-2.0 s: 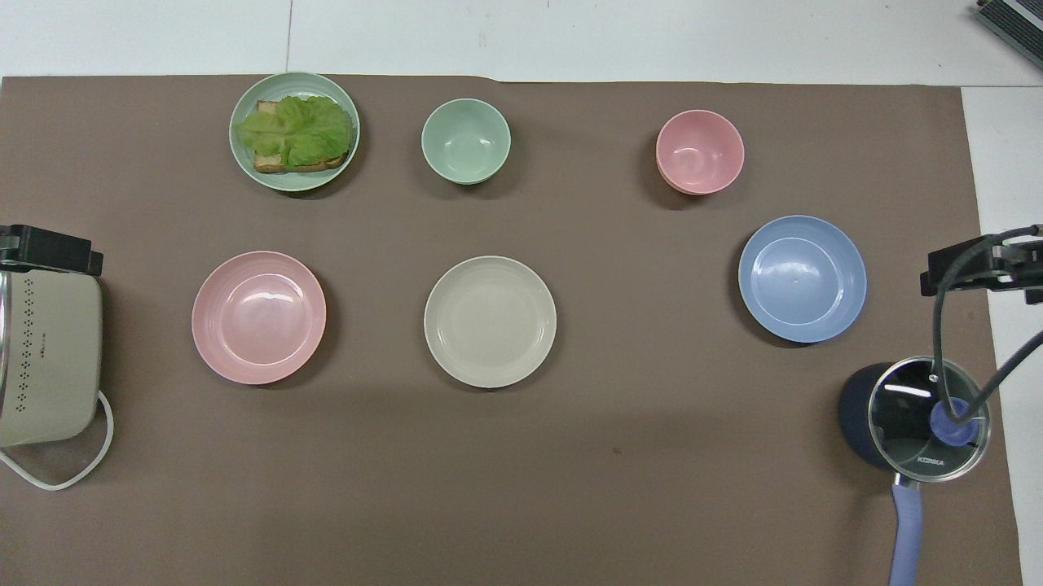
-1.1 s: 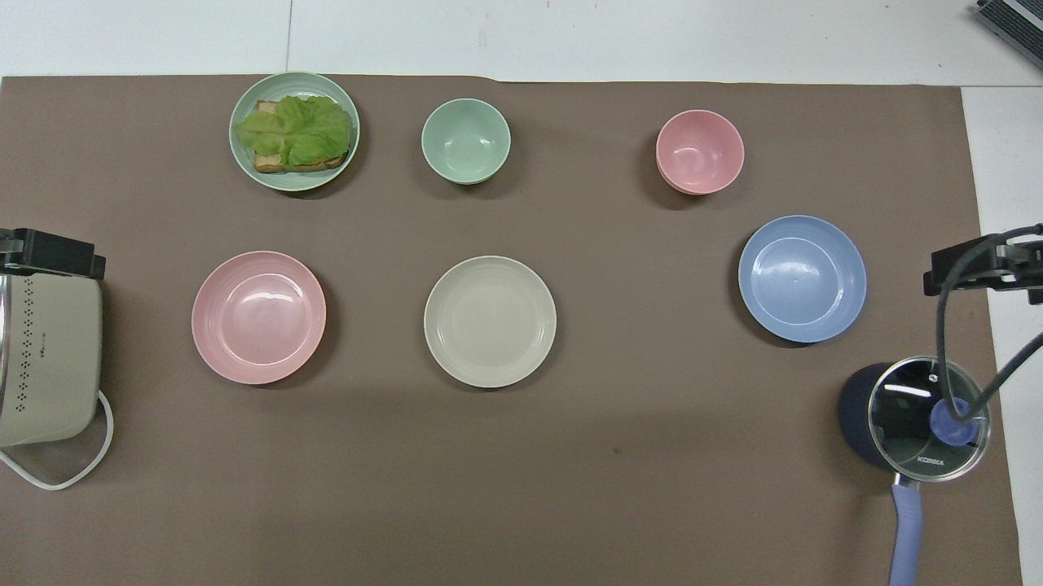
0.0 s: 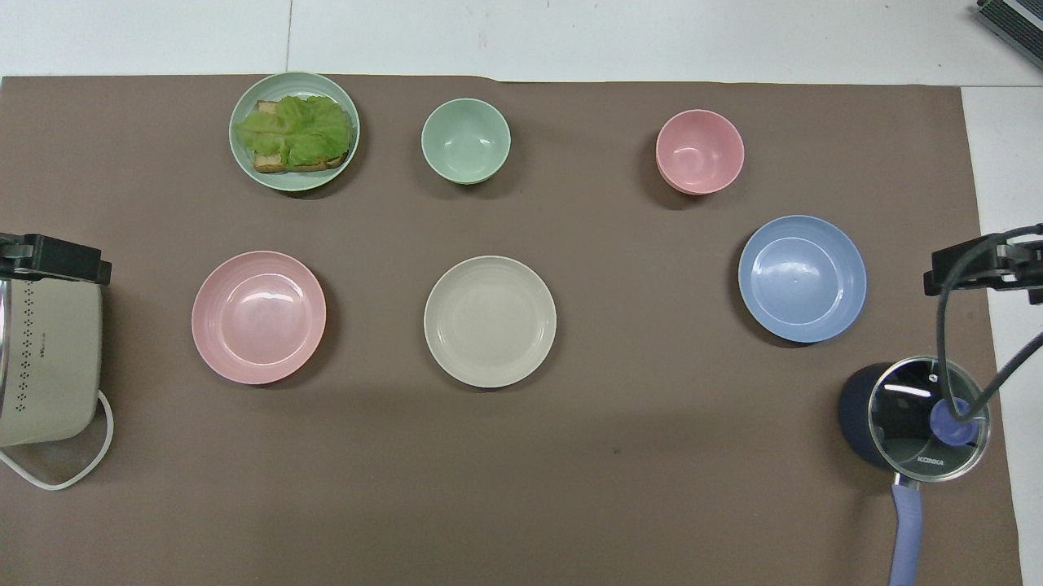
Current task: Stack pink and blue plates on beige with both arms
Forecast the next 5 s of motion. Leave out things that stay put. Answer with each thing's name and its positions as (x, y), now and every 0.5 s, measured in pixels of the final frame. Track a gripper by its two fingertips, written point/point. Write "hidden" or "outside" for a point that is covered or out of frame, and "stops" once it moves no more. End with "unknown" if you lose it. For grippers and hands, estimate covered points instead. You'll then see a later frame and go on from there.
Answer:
pink plate: (259, 317) (259, 317) (259, 317) (259, 317) (260, 317) (268, 314) (269, 299) (313, 282) (411, 293) (476, 318) (483, 326)
robot's left gripper: (99, 271)/(4, 268) (148, 270)/(68, 270) (170, 278)/(100, 281) (221, 305)/(162, 309) (226, 311)/(179, 314) (203, 308)/(199, 308) (187, 296)/(184, 296) (233, 283)/(230, 283) (385, 298)/(382, 299) (412, 328)/(409, 328) (418, 331)/(415, 332)

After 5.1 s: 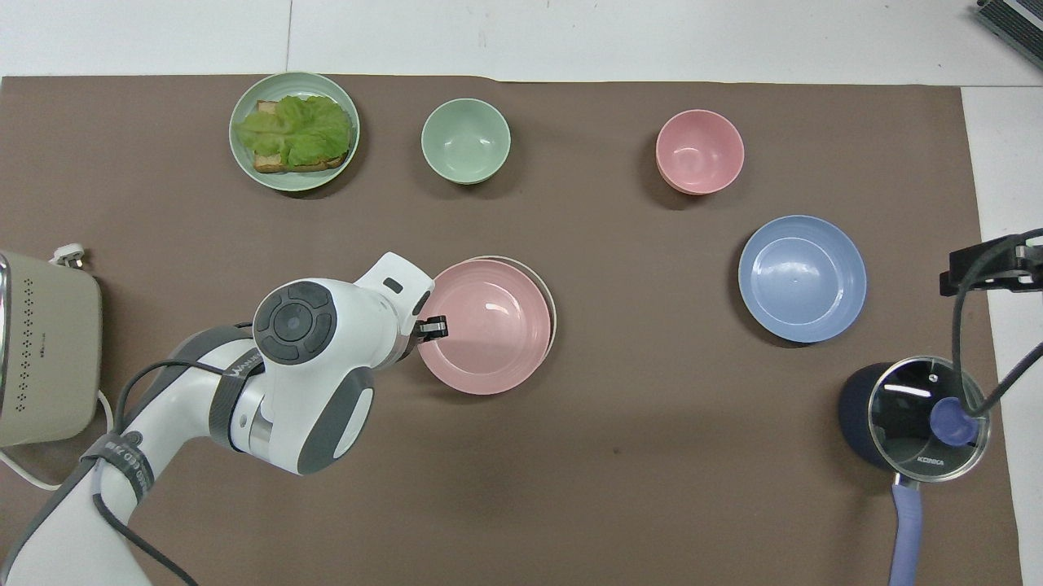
robot's left gripper: (418, 331)/(415, 331) (417, 330)/(415, 330) (417, 329)/(415, 330) (425, 327)/(407, 330) (425, 305)/(368, 319) (311, 286)/(244, 295) (190, 286)/(109, 285) (120, 283)/(26, 284) (108, 297)/(10, 297) (95, 300)/outside (99, 300)/outside
robot's right gripper: outside/(951, 285) outside/(951, 281) outside/(958, 283) outside/(957, 278) outside/(956, 279) outside/(953, 258) (991, 253)/(912, 249) (912, 249)/(849, 250) (894, 265)/(846, 268) (864, 272)/(853, 273) (867, 271)/(864, 271)

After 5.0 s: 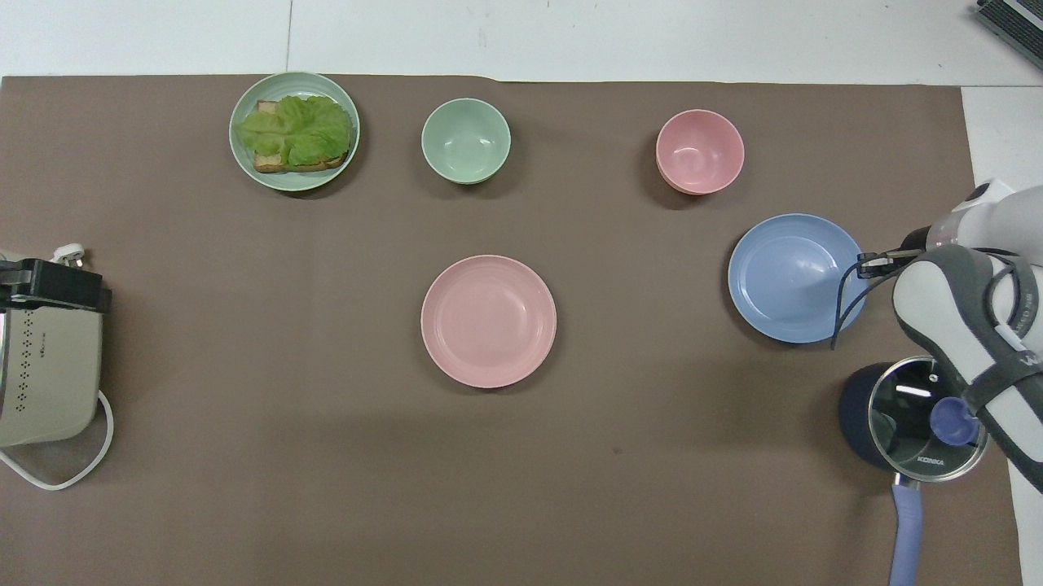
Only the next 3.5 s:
blue plate: (795, 278) (777, 290) (619, 294) (525, 307) (490, 319) stops
robot's right gripper: (867, 271)/(864, 271) (822, 280)/(819, 280) (649, 285)/(647, 285) (567, 308)/(564, 308) (564, 315)/(551, 315) (629, 289)/(572, 280) (825, 270)/(754, 249) (967, 273)/(876, 246)

